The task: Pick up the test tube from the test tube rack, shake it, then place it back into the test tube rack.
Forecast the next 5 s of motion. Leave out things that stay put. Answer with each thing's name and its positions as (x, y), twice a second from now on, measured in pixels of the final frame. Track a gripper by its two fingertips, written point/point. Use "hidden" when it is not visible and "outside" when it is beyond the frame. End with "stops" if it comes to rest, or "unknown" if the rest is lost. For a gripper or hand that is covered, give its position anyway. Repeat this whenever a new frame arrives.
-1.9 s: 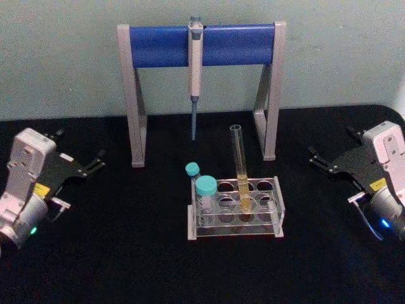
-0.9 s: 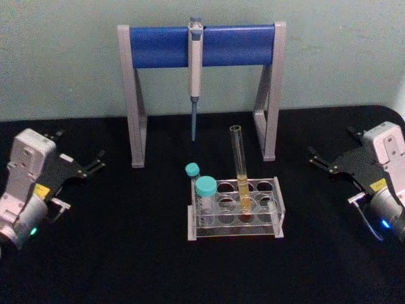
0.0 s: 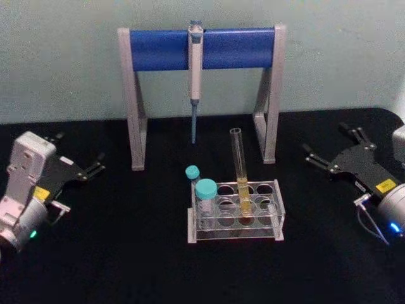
glass test tube with yellow liquid: (241, 172) (241, 172) (241, 172) (241, 172) (241, 172) (241, 172) (241, 172) (241, 172) (246, 158) (252, 140) (258, 121)
robot's right gripper: (304, 150)/(339, 129) (270, 161)/(299, 133) (242, 163)/(269, 136) (232, 167)/(259, 142) (228, 164)/(256, 141) (227, 164)/(255, 142) (229, 163)/(253, 142) (235, 157)/(247, 148) (238, 155)/(245, 150) (242, 148)/(248, 143) (261, 105)/(268, 99)

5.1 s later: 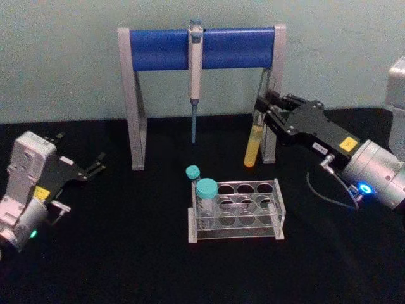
glass test tube with yellow liquid: (259, 118) (263, 113) (265, 110) (270, 115) (279, 124) (283, 129) (265, 118) (260, 115) (262, 117) (265, 119) (259, 131)
robot's right gripper: (263, 101)/(270, 95) (267, 96)/(274, 91) (267, 97)/(275, 91) (263, 102)/(270, 96) (264, 131)/(270, 123) (282, 115)/(289, 108) (263, 100)/(271, 93) (256, 115)/(261, 109) (277, 127)/(283, 119) (264, 108)/(271, 101) (249, 112)/(255, 106)

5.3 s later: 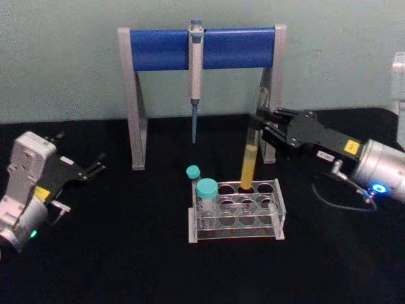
glass test tube with yellow liquid: (254, 139) (278, 146) (277, 119) (261, 117) (261, 127) (261, 128) (258, 134) (254, 142) (250, 152) (248, 163) (247, 169)
robot's right gripper: (256, 122)/(261, 116) (277, 130)/(283, 122) (272, 106)/(279, 98) (259, 102)/(265, 96) (263, 117)/(269, 110) (263, 116)/(269, 109) (260, 119)/(266, 112) (254, 130)/(260, 123) (250, 140)/(255, 134) (248, 149)/(253, 143) (246, 155)/(251, 148)

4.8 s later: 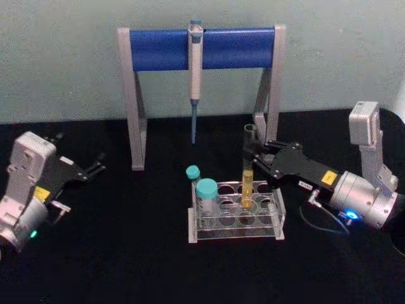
robot's right gripper: (247, 152)/(252, 146) (245, 157)/(250, 151) (244, 160)/(250, 154) (244, 160)/(249, 154) (244, 160)/(249, 154) (239, 164)/(252, 149) (235, 170)/(257, 144) (235, 169)/(257, 143) (278, 116)/(312, 96) (301, 146)/(338, 133) (301, 166)/(337, 153)

